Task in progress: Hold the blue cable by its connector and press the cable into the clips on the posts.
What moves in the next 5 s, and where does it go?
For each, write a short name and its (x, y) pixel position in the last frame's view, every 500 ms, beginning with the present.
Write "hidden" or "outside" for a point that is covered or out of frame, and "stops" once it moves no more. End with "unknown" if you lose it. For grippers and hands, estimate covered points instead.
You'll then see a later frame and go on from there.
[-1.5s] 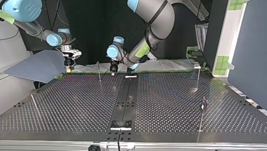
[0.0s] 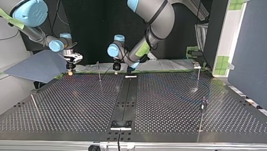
blue cable: (156, 80) (157, 78) (158, 77) (159, 73) (159, 74) (159, 74) (159, 73) stops
robot's left gripper: (117, 73) (109, 63) (103, 59) (102, 59) (101, 60) (101, 58) (95, 58) (95, 61) (97, 63) (102, 64) (116, 68)
robot's right gripper: (73, 72) (74, 72) (76, 72) (76, 72) (76, 72) (76, 72) (77, 72) (77, 72) (78, 72) stops

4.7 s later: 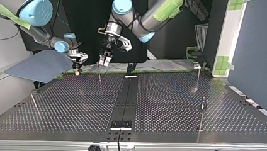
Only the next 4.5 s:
blue cable: (159, 71) (159, 71) (159, 71) (158, 72) (157, 75) (156, 78) stops
robot's left gripper: (104, 64) (124, 69) (132, 60) (138, 49) (142, 37) stops
robot's right gripper: (79, 72) (80, 72) (80, 73) (78, 75) (74, 79) stops

